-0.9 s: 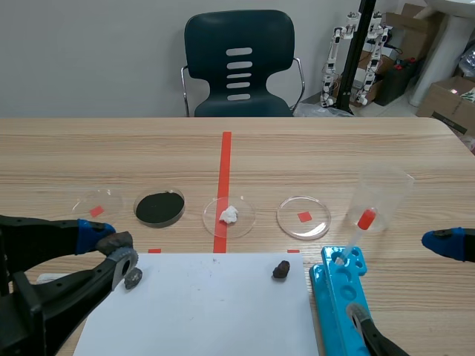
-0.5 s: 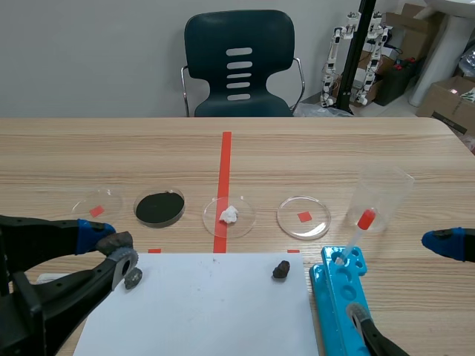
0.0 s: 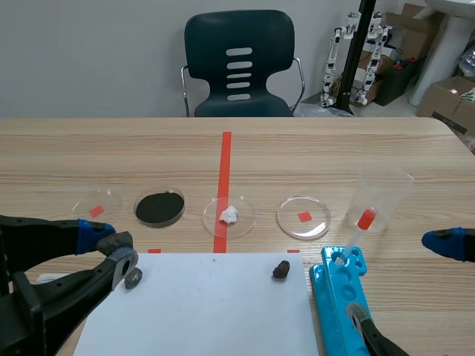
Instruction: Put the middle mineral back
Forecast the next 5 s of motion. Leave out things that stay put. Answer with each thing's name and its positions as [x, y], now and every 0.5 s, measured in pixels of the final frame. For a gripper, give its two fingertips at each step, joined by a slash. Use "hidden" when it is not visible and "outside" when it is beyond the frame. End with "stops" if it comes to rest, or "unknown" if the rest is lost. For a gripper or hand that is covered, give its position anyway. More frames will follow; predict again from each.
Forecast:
dark brown mineral: [115, 244] [116, 246] [189, 250] [196, 256] [202, 262] [207, 268] [207, 279] [206, 283] stops
robot's left gripper: [109, 237]/[121, 251] [109, 238]/[121, 251] [176, 246]/[186, 257] [213, 236]/[222, 246] [205, 254]/[214, 262] [202, 261]/[210, 268] [190, 248]/[226, 278] [191, 240]/[229, 275] [162, 205]/[202, 243] [160, 209]/[201, 247] [159, 213]/[199, 252]

